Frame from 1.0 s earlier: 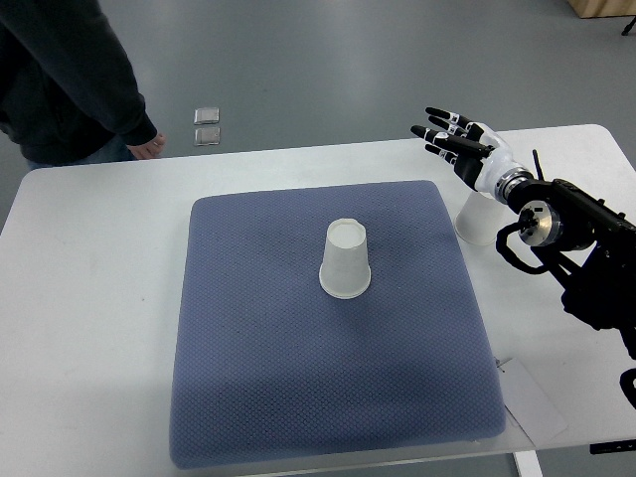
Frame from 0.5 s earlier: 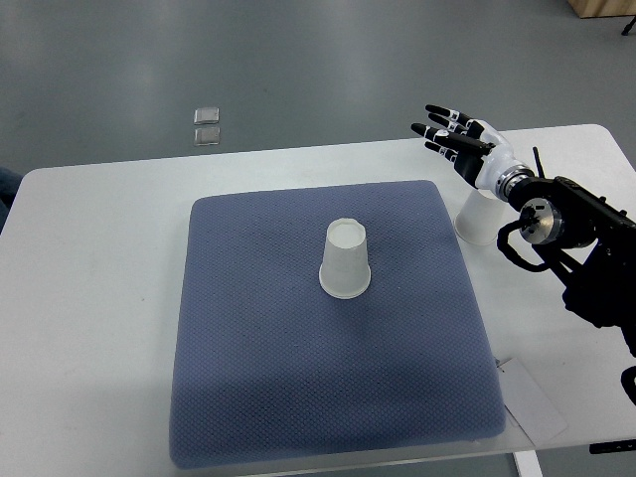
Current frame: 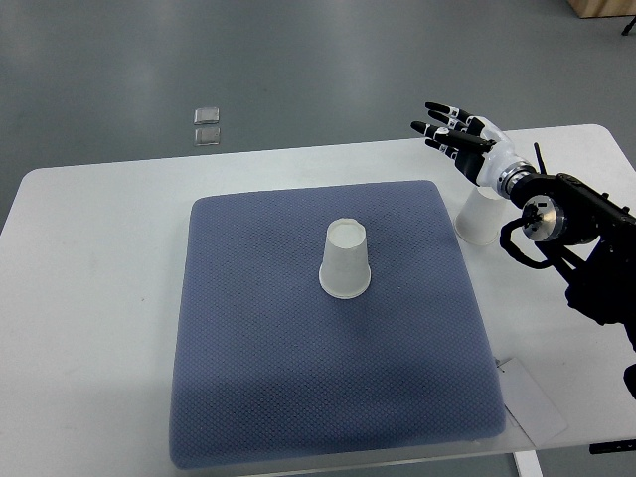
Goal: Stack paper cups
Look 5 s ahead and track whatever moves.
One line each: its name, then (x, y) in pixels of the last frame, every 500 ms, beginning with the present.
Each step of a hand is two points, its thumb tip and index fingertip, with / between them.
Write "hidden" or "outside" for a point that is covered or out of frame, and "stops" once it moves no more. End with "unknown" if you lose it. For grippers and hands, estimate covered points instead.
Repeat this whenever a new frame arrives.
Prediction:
white paper cup: (481, 212) (481, 212) (481, 212) (481, 212) (481, 212) (481, 212) (481, 211) (482, 208) (477, 186) (436, 150) (381, 176)
white and black robot hand: (435, 133)/(411, 125) (440, 125)/(417, 117) (437, 115)/(414, 108) (460, 153)/(450, 118) (473, 178)/(460, 139) (482, 198)/(463, 163) (491, 211)/(468, 177) (496, 211)/(473, 180) (486, 187)/(470, 158) (448, 151)/(427, 121) (395, 174)/(365, 147)

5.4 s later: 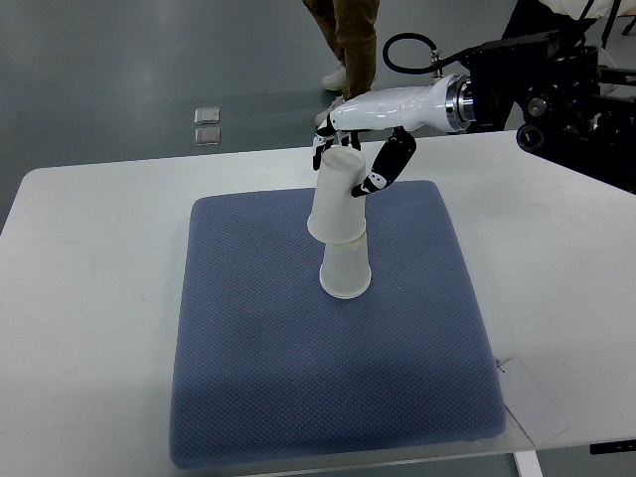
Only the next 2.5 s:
white paper cup: (338, 197) (340, 211) (345, 219) (346, 244) (346, 254) (346, 254)
white and black robot hand: (353, 193)/(316, 168) (354, 207)/(315, 185) (359, 216)/(321, 194) (373, 214)/(329, 190) (390, 170)/(363, 141) (410, 99)/(416, 63)

